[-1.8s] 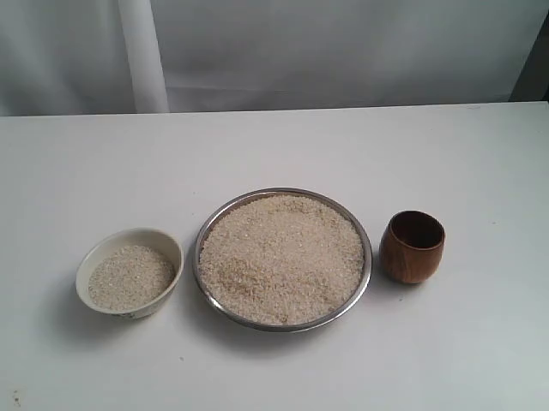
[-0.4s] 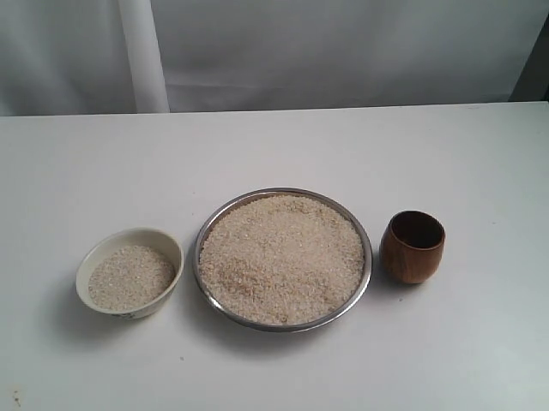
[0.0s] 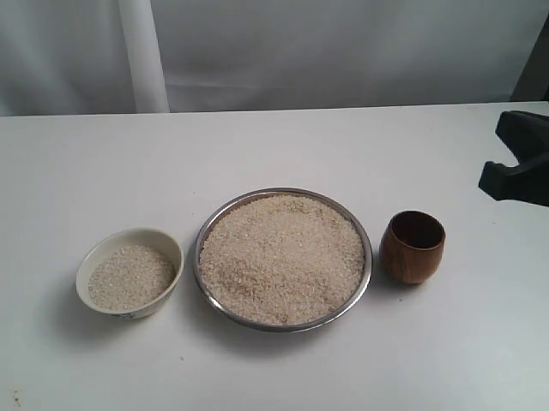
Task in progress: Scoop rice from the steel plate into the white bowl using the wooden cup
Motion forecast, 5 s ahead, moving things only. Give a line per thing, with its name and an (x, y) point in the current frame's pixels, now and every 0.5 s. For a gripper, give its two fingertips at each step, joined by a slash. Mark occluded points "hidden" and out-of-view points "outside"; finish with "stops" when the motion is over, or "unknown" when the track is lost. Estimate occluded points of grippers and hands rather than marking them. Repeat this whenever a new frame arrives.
robot's right gripper: (510, 119)/(510, 119) (444, 195)/(444, 195) (454, 255)/(454, 255) (457, 279)/(457, 279) (422, 291)/(490, 265) (408, 230)/(485, 214) (391, 236)/(463, 220) (386, 259)/(455, 237) (375, 248)/(441, 224) (371, 244)/(436, 222) (380, 241)/(428, 225)

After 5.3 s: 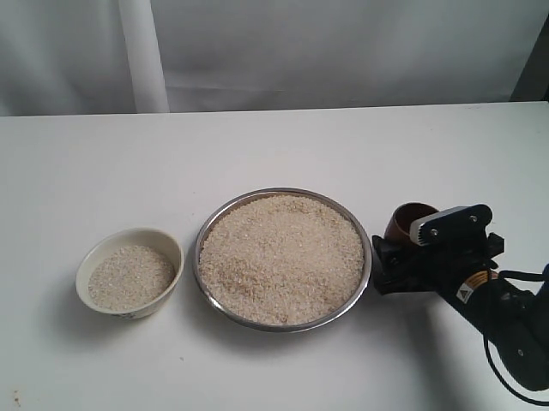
wooden cup: (413, 237) (425, 184) hidden hidden (330, 187) (324, 195) (319, 200) (317, 206) (312, 211) hidden hidden
robot's right gripper: (377, 242)/(425, 225) (391, 202)/(444, 175) (381, 170)/(380, 102) (372, 184)/(345, 131) (364, 204)/(334, 156) (356, 212)/(327, 166) (347, 216)/(318, 172) (341, 221)/(311, 178) (339, 231)/(309, 186) (340, 239)/(313, 193) (327, 253)/(304, 204)

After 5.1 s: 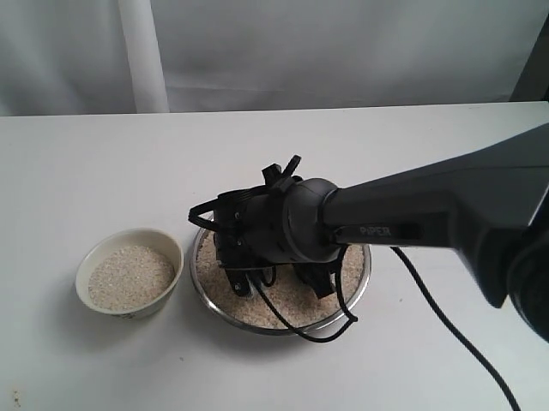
wooden cup: hidden hidden (276, 251) (259, 257) (245, 259) (239, 258) (231, 252) (222, 240) (218, 232) (214, 227) (162, 200)
steel plate of rice: (280, 262) (274, 265) (260, 269) (245, 274) (234, 277) (230, 279) stops
white bowl: (130, 273) (130, 273) (116, 273) (100, 273) (90, 272) (85, 271) stops
robot's right gripper: (326, 255)/(303, 206) (309, 266)/(289, 215) (286, 279)/(273, 225) (258, 291)/(253, 236) (239, 296)/(247, 240) (224, 296)/(241, 242) (211, 287)/(234, 232) (200, 267)/(232, 216) (196, 261)/(230, 210) (196, 260)/(230, 209) (151, 224)/(187, 172)

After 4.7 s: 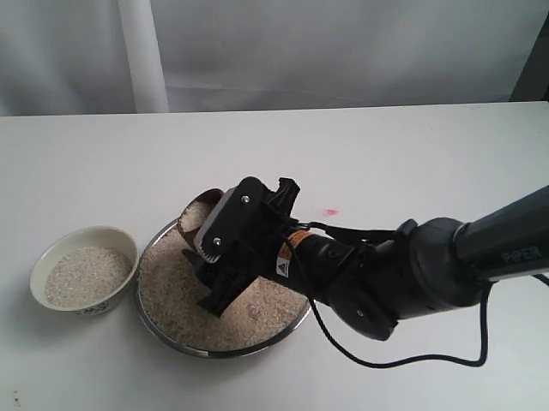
wooden cup: (212, 223) (129, 184) (110, 193) (90, 203) (78, 208) (75, 208) (69, 206) (66, 203) (64, 201) (80, 198) (148, 188)
robot's right gripper: (190, 251)/(225, 201) (103, 196)/(139, 139) (84, 237)/(77, 173) (97, 235)/(67, 179) (104, 233)/(61, 185) (106, 225)/(51, 188) (98, 213)/(36, 185) (94, 202)/(26, 187) (94, 198)/(24, 190) (96, 223)/(58, 170) (248, 193)/(228, 133)

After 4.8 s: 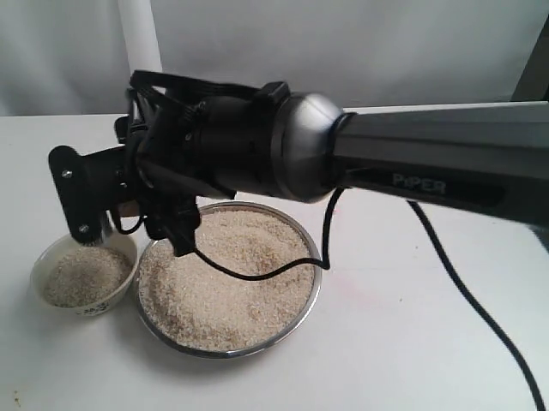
wooden cup: (148, 188) hidden hidden hidden hidden (233, 258) (229, 259) (226, 259) (220, 251) (209, 235) (194, 216)
robot's right gripper: (159, 211)/(141, 149) (285, 185)/(255, 135) (293, 211)/(258, 171) (276, 236)/(239, 197) (252, 270)/(227, 221) (240, 287)/(227, 232) (234, 292)/(229, 236) (217, 295)/(222, 239) (207, 291)/(225, 235) (186, 263)/(217, 211) (174, 244)/(211, 194)

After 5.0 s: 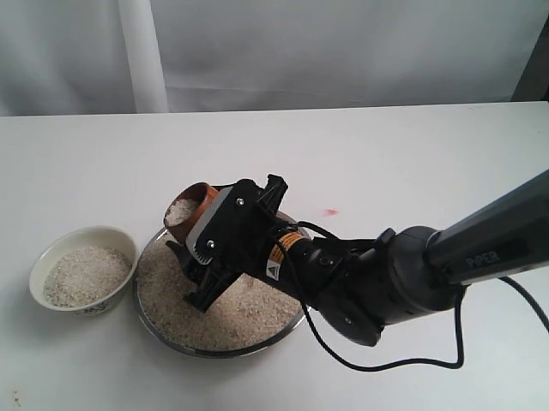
wooden cup: (197, 217) (146, 202) (107, 194) (95, 199) (83, 205) (80, 203) (79, 202) (77, 201) (71, 198) (113, 193) (224, 165)
robot's right gripper: (174, 244)/(211, 194) (159, 227)/(194, 177) (85, 234)/(80, 170) (103, 234)/(71, 178) (109, 229)/(64, 182) (111, 219)/(62, 178) (114, 211)/(55, 183) (106, 202)/(41, 182) (94, 212)/(45, 168) (117, 221)/(110, 159) (241, 194)/(225, 132)

